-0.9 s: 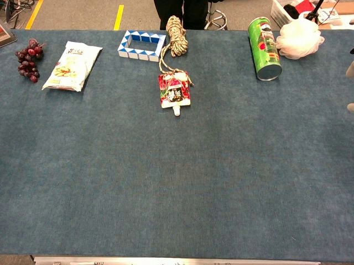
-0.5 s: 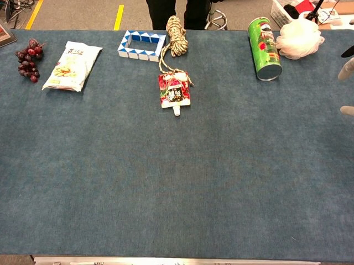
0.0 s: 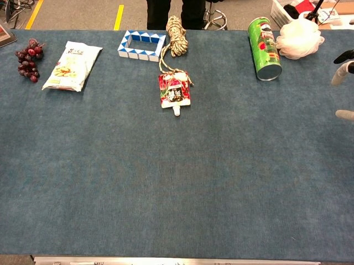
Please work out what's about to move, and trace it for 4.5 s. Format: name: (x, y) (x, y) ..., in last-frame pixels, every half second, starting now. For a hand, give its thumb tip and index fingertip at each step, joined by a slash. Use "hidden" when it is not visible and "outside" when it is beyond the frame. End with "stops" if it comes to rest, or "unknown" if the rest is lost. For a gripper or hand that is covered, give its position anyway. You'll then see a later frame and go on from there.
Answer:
left robot hand: outside outside outside outside outside outside (0, 83)/(14, 46) (3, 90)/(47, 55) (9, 119)/(82, 93) (7, 143)/(87, 125)
right robot hand: (337, 114)/(334, 83) (342, 111)/(340, 80) (343, 107)/(341, 76) (353, 97)/(342, 63) (353, 81)/(342, 46) (353, 71)/(341, 35) (341, 81)/(307, 49) (303, 97)/(249, 74) (270, 118)/(206, 104) (265, 133)/(195, 122)

